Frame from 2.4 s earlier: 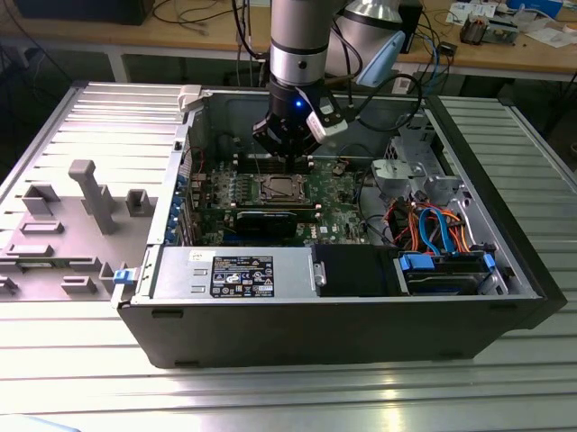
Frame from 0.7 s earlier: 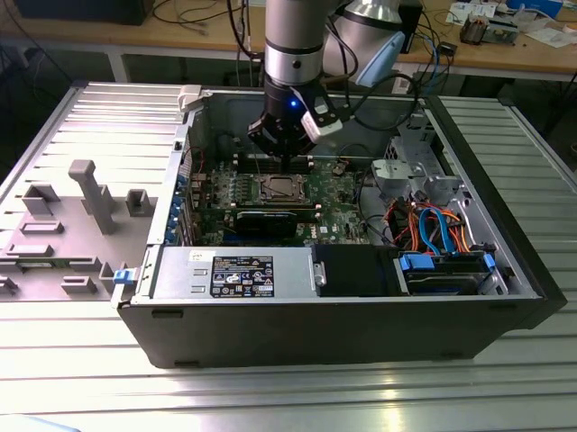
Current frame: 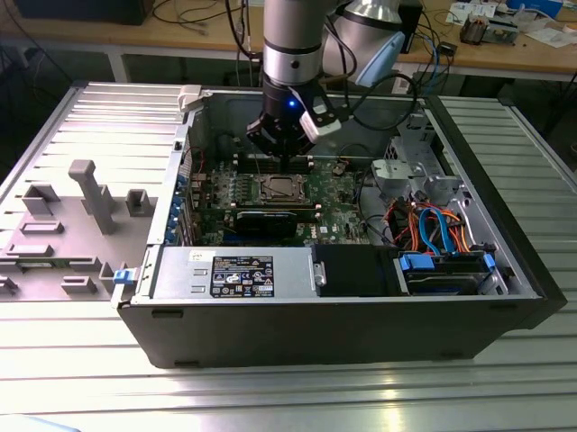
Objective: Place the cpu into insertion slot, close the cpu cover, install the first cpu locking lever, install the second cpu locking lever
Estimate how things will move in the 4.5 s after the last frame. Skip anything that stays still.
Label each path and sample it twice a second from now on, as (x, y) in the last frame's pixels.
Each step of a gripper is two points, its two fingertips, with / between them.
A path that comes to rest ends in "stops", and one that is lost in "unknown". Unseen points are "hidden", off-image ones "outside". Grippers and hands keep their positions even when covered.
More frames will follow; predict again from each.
gripper: (284, 171)/(284, 171) (283, 171)/(283, 171) (281, 171)/(281, 171) (279, 170)/(278, 170) (275, 168)/(275, 168) (268, 168)/(268, 168) stops

